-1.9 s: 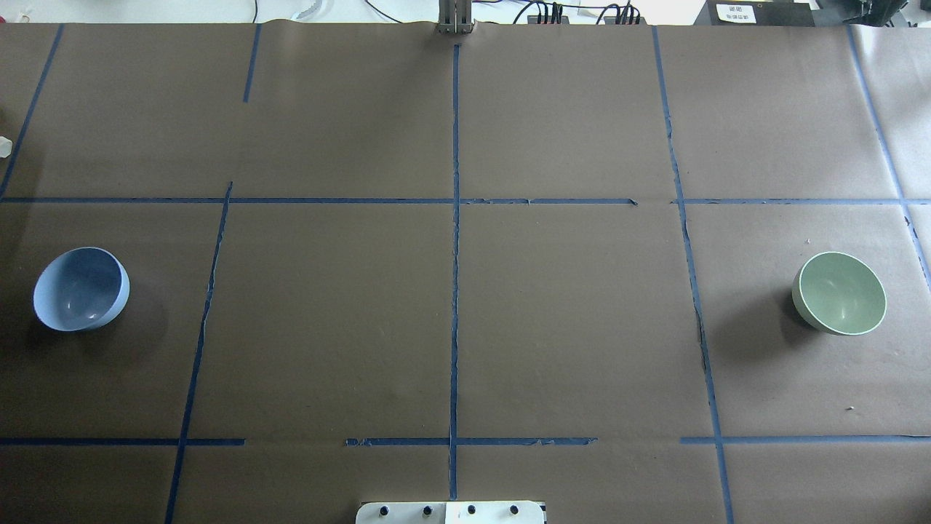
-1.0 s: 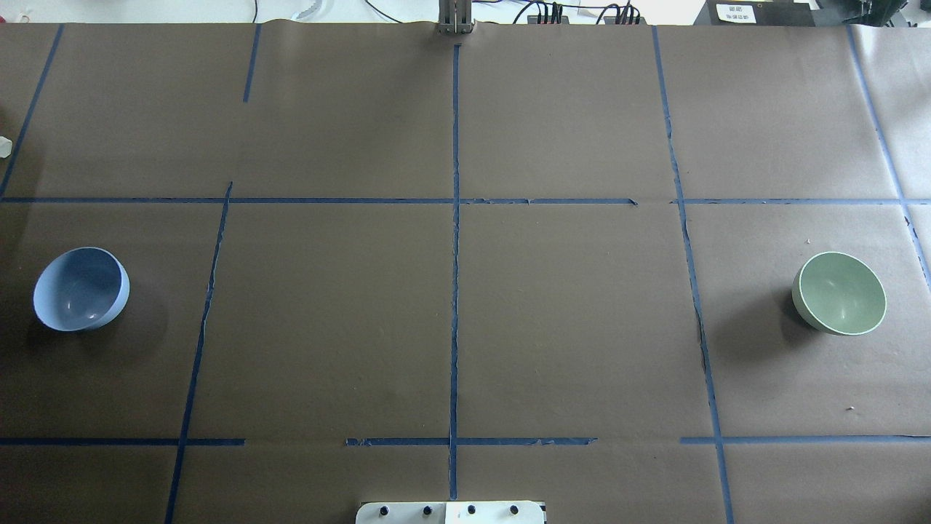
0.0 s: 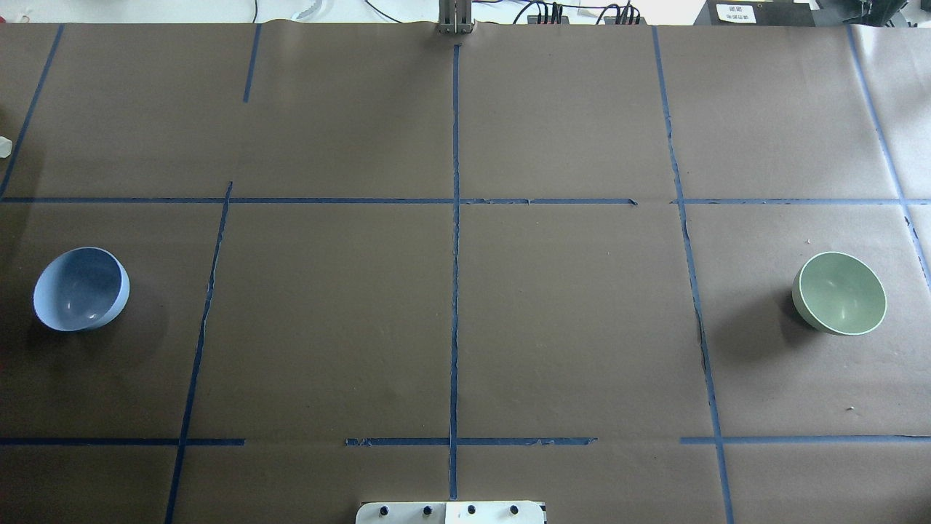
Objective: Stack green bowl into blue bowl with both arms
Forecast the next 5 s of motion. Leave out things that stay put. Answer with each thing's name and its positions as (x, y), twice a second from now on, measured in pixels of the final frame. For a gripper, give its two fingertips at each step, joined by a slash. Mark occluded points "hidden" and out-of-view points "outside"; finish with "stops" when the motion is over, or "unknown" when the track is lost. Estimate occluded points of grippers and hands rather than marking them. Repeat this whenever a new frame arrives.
blue bowl: (81, 290) (81, 290) (81, 290) (98, 284) (213, 225) (334, 246) (455, 285) (466, 291) (453, 288) (444, 287) (444, 287)
robot's left gripper: outside (5, 281)/(53, 283) (39, 295)/(76, 297) (73, 287)/(75, 287) (169, 230)/(172, 230) (348, 258)/(350, 257) (427, 299)/(430, 299) (430, 303)/(432, 302) (416, 294)/(421, 293) (293, 250)/(341, 249) (57, 187)/(114, 203)

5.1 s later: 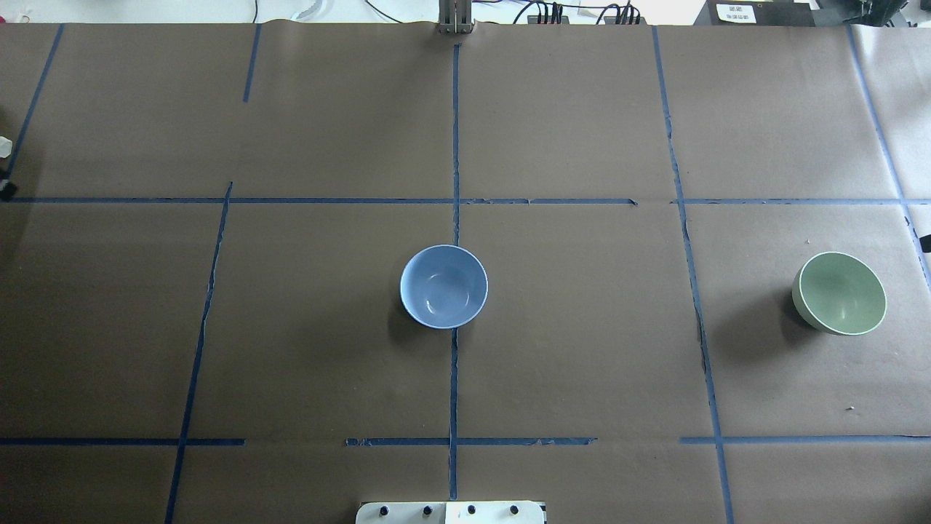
green bowl: (839, 294) (839, 294) (838, 293) (813, 278) (788, 263) (682, 238) (531, 216) (494, 246) (457, 276) (444, 285) (444, 284)
robot's left gripper: outside/(29, 196) outside outside stops
robot's right gripper: (924, 243)/outside (883, 273)/outside (874, 293)/(920, 293) (854, 298)/(876, 298) (839, 292)/(841, 292) (734, 227)/(736, 228) (556, 236)/(558, 237) (479, 286)/(482, 287) (479, 305)/(481, 306) (472, 299)/(490, 308) (502, 231)/(555, 251)

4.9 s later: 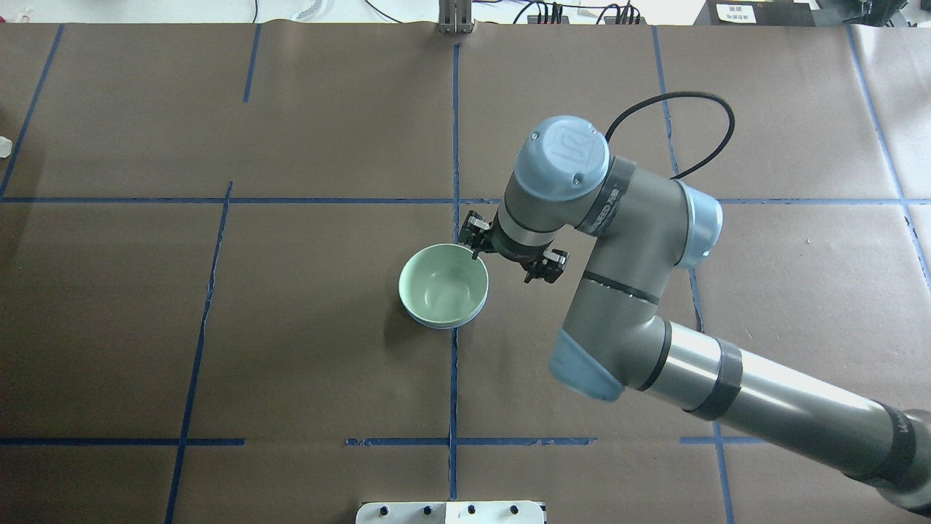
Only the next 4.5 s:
robot's right gripper: (482, 256)/(524, 275) (628, 161)/(684, 174) (850, 155)/(907, 150) outside outside stops

